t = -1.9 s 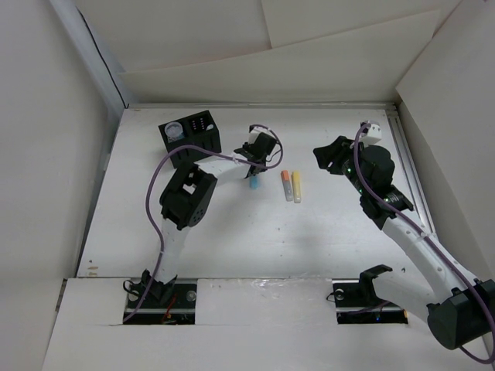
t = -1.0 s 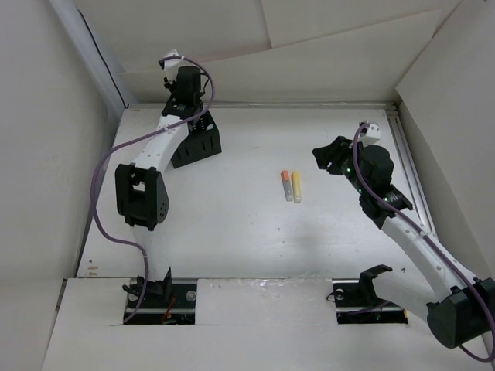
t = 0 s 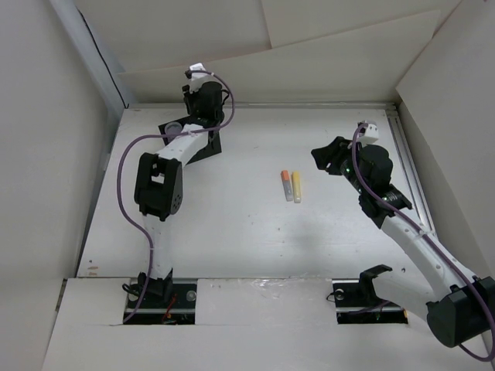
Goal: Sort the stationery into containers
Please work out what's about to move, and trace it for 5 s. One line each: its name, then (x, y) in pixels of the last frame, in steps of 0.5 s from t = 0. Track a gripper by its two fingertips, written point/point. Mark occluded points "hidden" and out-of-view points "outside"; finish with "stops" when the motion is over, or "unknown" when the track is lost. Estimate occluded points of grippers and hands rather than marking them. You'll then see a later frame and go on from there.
robot's left gripper: (186, 99)/(190, 97) (187, 105)/(192, 103) (192, 111)/(203, 108) (205, 93)/(213, 91) (276, 147)/(281, 147) (279, 167)/(289, 168) (279, 176)/(289, 177) (279, 173)/(285, 174) (276, 172)/(281, 173) (230, 106)/(236, 104) (185, 98)/(190, 95)

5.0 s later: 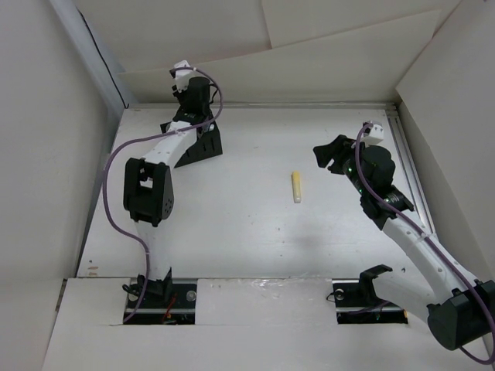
robot's left gripper: (185, 99)/(190, 96) (184, 101)/(189, 99) (189, 104)/(193, 102) (192, 110)/(199, 108) (204, 97)/(213, 94) (281, 150)/(287, 151) (290, 170)/(302, 171) (295, 176)/(308, 179) (296, 178)/(308, 180) (291, 176)/(310, 181) (301, 176)/(314, 187)
robot's right gripper: (315, 147)/(329, 150) (315, 147)/(329, 150) (315, 147)/(329, 150) (315, 147)/(329, 150) (314, 148)/(328, 150) (336, 144)/(337, 145) (327, 144)/(339, 148) (325, 145)/(337, 148) (322, 146)/(334, 150) stops

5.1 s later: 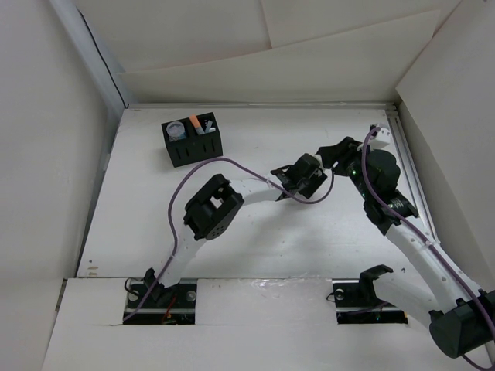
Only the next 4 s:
yellow highlighter: hidden hidden (244, 139) hidden hidden hidden hidden hidden (202, 121)
robot's left gripper: (303, 180)/(312, 188) (301, 182)/(305, 185) (245, 128)/(251, 128) (196, 89)/(201, 87) (192, 100)/(197, 98) (190, 101)/(195, 99) (190, 108)/(201, 105) (184, 89)/(204, 80) (178, 141)/(203, 127)
robot's right gripper: (321, 147)/(333, 150) (321, 147)/(334, 150) (321, 147)/(334, 150) (321, 147)/(334, 150) (321, 147)/(333, 150) (321, 147)/(333, 150) (321, 147)/(333, 150) (318, 147)/(334, 150) (310, 149)/(332, 153)

